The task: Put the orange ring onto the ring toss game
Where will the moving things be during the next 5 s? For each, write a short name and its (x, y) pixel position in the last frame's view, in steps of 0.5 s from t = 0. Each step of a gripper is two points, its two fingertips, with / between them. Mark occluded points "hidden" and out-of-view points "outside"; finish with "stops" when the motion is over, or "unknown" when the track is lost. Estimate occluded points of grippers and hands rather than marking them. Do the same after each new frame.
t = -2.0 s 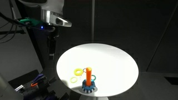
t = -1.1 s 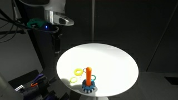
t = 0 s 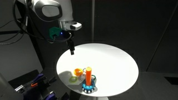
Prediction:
gripper: (72, 55)/(70, 49) (72, 55)/(70, 49) (75, 60)/(72, 55) (76, 66)/(73, 60) (77, 69)/(74, 63) (78, 71)/(75, 65) (78, 73)/(75, 68) (78, 73)/(75, 68) (78, 72)/(75, 67) stops

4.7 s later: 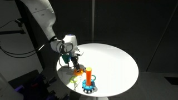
orange ring: (78, 72) (80, 70) (81, 69) (83, 66) (84, 61) (86, 58) (88, 58) (89, 61) (89, 64) (89, 66) (89, 68)
gripper: (78, 72)/(75, 67) (78, 71)/(76, 68) (80, 68)/(79, 67) (82, 64)/(81, 64) (83, 60)/(83, 60) (85, 57)/(85, 56) (87, 57)/(86, 56) (89, 59)/(88, 59) (88, 63)/(88, 62) (88, 65)/(87, 65) (88, 66)/(88, 66)

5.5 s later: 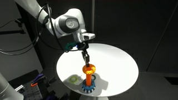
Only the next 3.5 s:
orange ring: (89, 69) (88, 82) stops
gripper: (88, 67)/(88, 66) (90, 69)/(87, 65) (88, 69)/(85, 64) (84, 67)/(80, 62) (79, 64)/(74, 60) (70, 62)/(64, 58) (65, 58)/(58, 53) (62, 52)/(56, 48)

